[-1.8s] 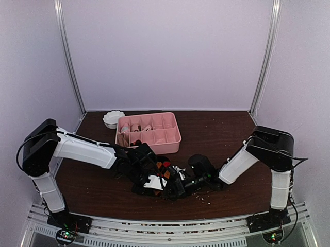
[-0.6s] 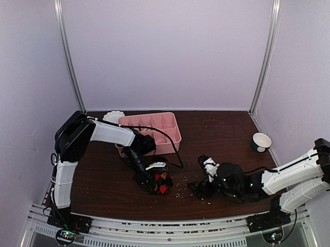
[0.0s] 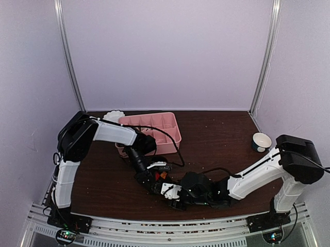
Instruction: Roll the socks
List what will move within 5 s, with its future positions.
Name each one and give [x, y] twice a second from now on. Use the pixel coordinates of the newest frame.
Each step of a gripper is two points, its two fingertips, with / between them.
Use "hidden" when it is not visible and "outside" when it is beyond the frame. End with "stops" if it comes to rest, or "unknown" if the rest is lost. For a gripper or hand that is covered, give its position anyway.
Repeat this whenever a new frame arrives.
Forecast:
black, red and orange argyle socks: [161, 180] [161, 179] [160, 179] [160, 179] [160, 179] [157, 182] [157, 186] [157, 186] [159, 185] [162, 184] [163, 184]
robot's left gripper: [154, 191]/[154, 193] [154, 190]/[153, 192] [154, 191]/[153, 192] [154, 191]/[153, 193] [153, 191]/[150, 194] [153, 168]/[148, 184] [145, 164]/[141, 183] [151, 187]/[147, 195] [153, 194]/[151, 197] [157, 191]/[156, 192] [156, 190]/[156, 191]
robot's right gripper: [161, 199]/[163, 189] [161, 194]/[161, 191] [163, 196]/[165, 187] [160, 195]/[162, 186] [159, 193]/[159, 191] [158, 200]/[158, 199] [159, 202]/[159, 202] [160, 201]/[160, 201] [159, 199]/[160, 199] [164, 194]/[168, 194] [177, 187]/[191, 183]

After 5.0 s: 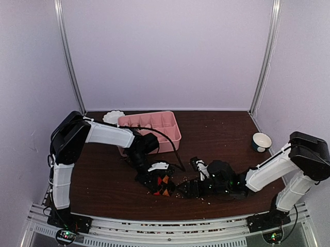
black, red and orange argyle socks: [163, 184] [163, 184] [162, 184] [162, 184] [160, 181] [156, 184] [156, 184] [156, 183] [158, 182] [161, 180] [161, 180]
robot's left gripper: [156, 190]/[156, 191] [156, 190]/[156, 191] [156, 191]/[156, 191] [156, 191]/[156, 191] [152, 185]/[150, 188] [144, 171]/[139, 188] [147, 176]/[141, 192] [151, 183]/[148, 191] [151, 187]/[150, 188] [154, 186]/[154, 186] [154, 187]/[154, 187]
robot's right gripper: [177, 187]/[191, 183] [185, 194]/[196, 181] [168, 203]/[169, 190] [164, 193]/[164, 190] [162, 196]/[162, 195] [156, 196]/[156, 196] [155, 193]/[155, 193] [155, 193]/[155, 193] [157, 191]/[159, 191] [181, 187]/[187, 187] [190, 174]/[207, 169]

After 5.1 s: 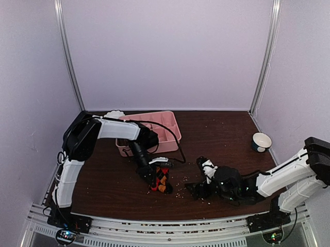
black, red and orange argyle socks: [161, 180] [161, 179] [161, 179] [161, 181] [160, 183] [157, 189] [156, 190] [156, 187] [156, 184] stops
robot's left gripper: [154, 186]/[154, 187] [155, 185]/[155, 185] [155, 185]/[155, 185] [150, 179]/[146, 189] [154, 173]/[151, 185] [161, 172]/[158, 184] [164, 168]/[161, 181] [149, 166]/[148, 181] [135, 151]/[139, 165] [145, 183]/[142, 192] [153, 182]/[151, 190]
robot's right gripper: [185, 185]/[201, 174] [167, 201]/[169, 185] [166, 188]/[166, 188] [164, 195]/[164, 195] [162, 202]/[162, 201] [159, 202]/[159, 201] [156, 203]/[157, 202] [157, 201]/[157, 201] [157, 197]/[157, 197] stops

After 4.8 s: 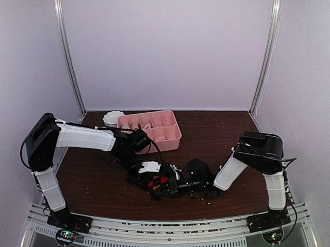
black, red and orange argyle socks: [158, 183] [158, 183] [159, 183] [159, 181] [158, 179] [157, 178] [157, 178] [156, 178] [154, 179] [151, 180] [148, 180]
robot's left gripper: [149, 183]/[147, 189] [152, 182]/[149, 192] [151, 189]/[151, 190] [155, 185]/[155, 186] [153, 185]/[153, 185] [153, 184]/[153, 184] [153, 184]/[153, 184] [152, 184]/[152, 185] [143, 179]/[142, 184] [141, 174]/[139, 180] [139, 173]/[137, 181]
robot's right gripper: [158, 194]/[158, 194] [158, 195]/[158, 195] [158, 194]/[159, 194] [165, 187]/[171, 189] [186, 185]/[202, 183] [180, 197]/[193, 180] [159, 196]/[160, 181] [157, 186]/[157, 185] [155, 187]/[155, 186] [151, 192]/[151, 190] [150, 189]/[151, 189]

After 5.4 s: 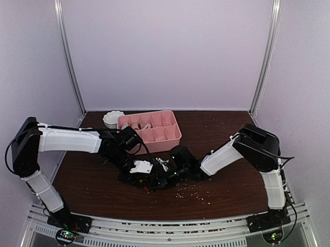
black, red and orange argyle socks: [148, 180] [149, 180] [149, 179] [148, 181] [146, 186] [144, 190] [142, 191] [145, 187] [147, 184] [147, 180] [146, 176]
robot's left gripper: [144, 178]/[141, 187] [147, 181]/[146, 184] [151, 177]/[151, 178] [147, 182]/[146, 182] [144, 188]/[144, 188] [144, 189]/[143, 189] [142, 188]/[141, 190] [141, 183]/[138, 189] [143, 180]/[140, 187] [145, 182]/[142, 189] [143, 175]/[140, 183]
robot's right gripper: [150, 188]/[150, 188] [151, 187]/[152, 187] [160, 176]/[171, 177] [183, 180]/[198, 177] [158, 203]/[170, 184] [151, 197]/[153, 183] [151, 189]/[151, 188] [154, 190]/[155, 189] [154, 190]/[154, 189] [155, 189]/[155, 188] [154, 178]/[154, 178]

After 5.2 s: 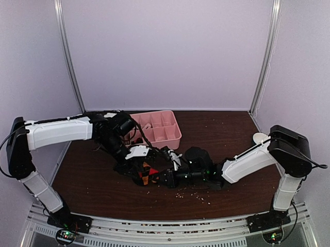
black, red and orange argyle socks: [146, 174] [146, 167] [145, 169] [136, 170] [131, 171] [130, 171] [129, 170] [133, 158] [138, 145] stops
robot's left gripper: [143, 171]/[140, 179] [120, 130]/[120, 154] [100, 115]/[107, 134] [129, 142]/[123, 165] [136, 154]/[130, 168] [134, 164]/[129, 172] [132, 171]/[132, 173] [139, 149]/[138, 151] [142, 144]/[141, 145] [139, 143]/[138, 143] [139, 143]/[138, 144]
robot's right gripper: [154, 177]/[154, 177] [156, 171]/[156, 170] [155, 171]/[156, 171] [146, 172]/[146, 171] [141, 173]/[141, 172] [141, 174]/[141, 173] [139, 172]/[139, 172] [149, 152]/[159, 143] [151, 139]/[166, 131] [162, 145]/[174, 138] [140, 144]/[146, 140]

